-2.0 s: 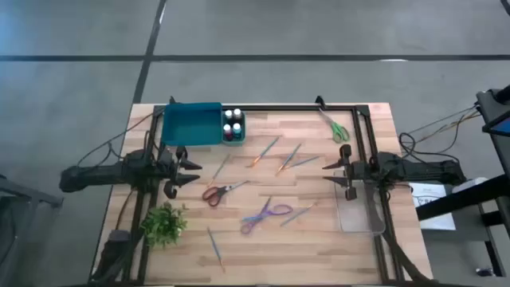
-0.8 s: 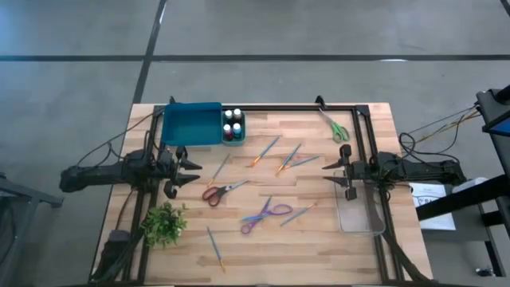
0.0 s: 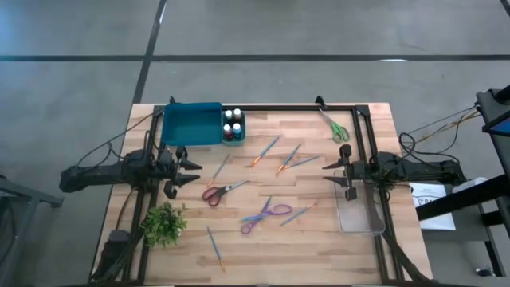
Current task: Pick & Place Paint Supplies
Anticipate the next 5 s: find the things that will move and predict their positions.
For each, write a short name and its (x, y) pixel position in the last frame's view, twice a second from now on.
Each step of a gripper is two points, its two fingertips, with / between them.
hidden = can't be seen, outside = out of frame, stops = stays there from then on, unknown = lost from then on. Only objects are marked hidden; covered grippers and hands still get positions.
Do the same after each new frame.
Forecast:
robot's left gripper: (202, 169)/(200, 177) (202, 169)/(200, 177) (202, 164)/(200, 172) (202, 157)/(201, 163) (203, 160)/(203, 167) (185, 147)/(185, 158) (197, 133)/(201, 142) (228, 134)/(231, 143) (221, 130)/(224, 140) (217, 133)/(220, 143) (219, 139)/(222, 150)
robot's right gripper: (323, 177)/(322, 170) (323, 177)/(322, 170) (324, 175)/(323, 168) (330, 170)/(329, 162) (338, 157)/(339, 149) (350, 166)/(348, 157) (322, 155)/(323, 146) (306, 152)/(308, 143) (312, 157)/(312, 148) (337, 160)/(334, 149) (312, 179)/(308, 167)

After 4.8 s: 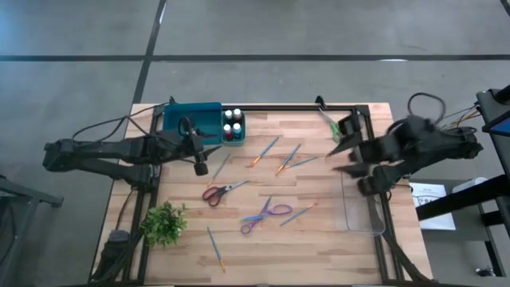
clear plastic container: (363, 203) (359, 202) (354, 201) stops
robot's left gripper: (219, 136)/(221, 146) (220, 141)/(222, 152) (220, 143)/(222, 153) (221, 142)/(223, 153) (222, 145)/(223, 156) (220, 151)/(221, 162) (220, 160)/(220, 171) stops
robot's right gripper: (325, 172)/(321, 160) (308, 176)/(305, 164) (290, 168)/(291, 158) (288, 177)/(289, 167) (277, 199)/(277, 191) (277, 211)/(277, 203) (281, 220)/(281, 212) (280, 221)/(279, 213) (280, 218)/(279, 211) (279, 219)/(279, 212) (279, 214)/(279, 213)

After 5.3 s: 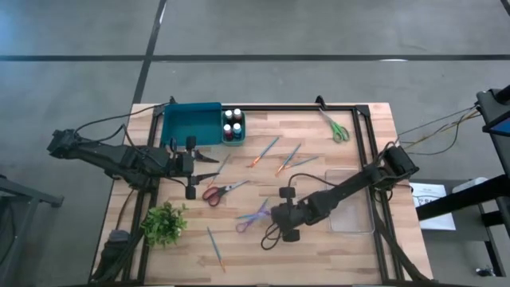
purple scissors: (259, 214) (258, 206) (292, 198) (316, 198) (327, 198) (332, 193) (337, 189) (342, 189) (345, 188) (345, 188) (343, 197)
robot's right gripper: (275, 215)/(275, 214) (280, 209)/(280, 208) (311, 212)/(312, 212) (335, 218)/(336, 218) (342, 218)/(343, 218) (347, 213)/(348, 213) (353, 211)/(354, 210) (361, 208)/(362, 207) (364, 208)/(365, 208) (361, 208)/(362, 208) (354, 210)/(360, 206)

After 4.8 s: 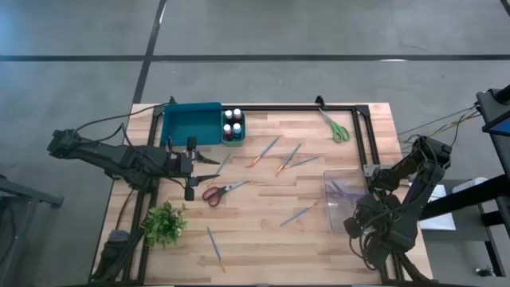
purple scissors: (344, 194) (341, 203) stops
robot's right gripper: (360, 210)/(365, 207) (343, 207)/(348, 203) (322, 172)/(327, 168) (307, 135)/(312, 132) (311, 135)/(316, 132) (320, 131)/(324, 128) (326, 130)/(330, 127) (328, 129)/(332, 126) (326, 127)/(330, 123) stops

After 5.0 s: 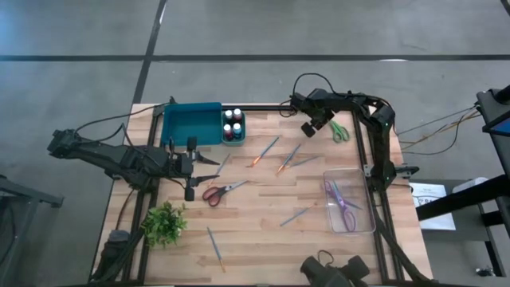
green scissors: (335, 127) (335, 127) (335, 127) (336, 127) (336, 126) (329, 129) (327, 145) (337, 180) (349, 205) (348, 212) (341, 214)
robot's right gripper: (324, 124)/(327, 121) (324, 122)/(328, 118) (325, 121)/(329, 117) (329, 121)/(333, 118) (329, 121)/(331, 121) (323, 120)/(325, 119) (315, 132)/(316, 131) (322, 171)/(323, 170) (339, 195)/(340, 194) (341, 197)/(343, 195) (333, 199)/(341, 192)

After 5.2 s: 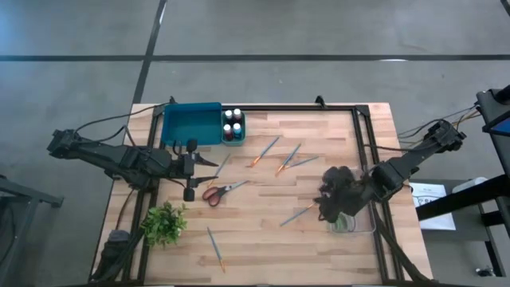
red and black scissors: (222, 192) (222, 192) (222, 192) (222, 192) (222, 192) (221, 191) (221, 189) (225, 196) (233, 206) (247, 211) (249, 211)
robot's right gripper: (312, 200)/(317, 191) (269, 203)/(269, 191) (246, 192)/(245, 181) (243, 189)/(242, 179) (238, 187)/(237, 177) (239, 189)/(237, 179) (240, 186)/(240, 184) (243, 194)/(243, 194) (254, 201)/(254, 201) (264, 202)/(264, 202) (250, 225)/(249, 223)

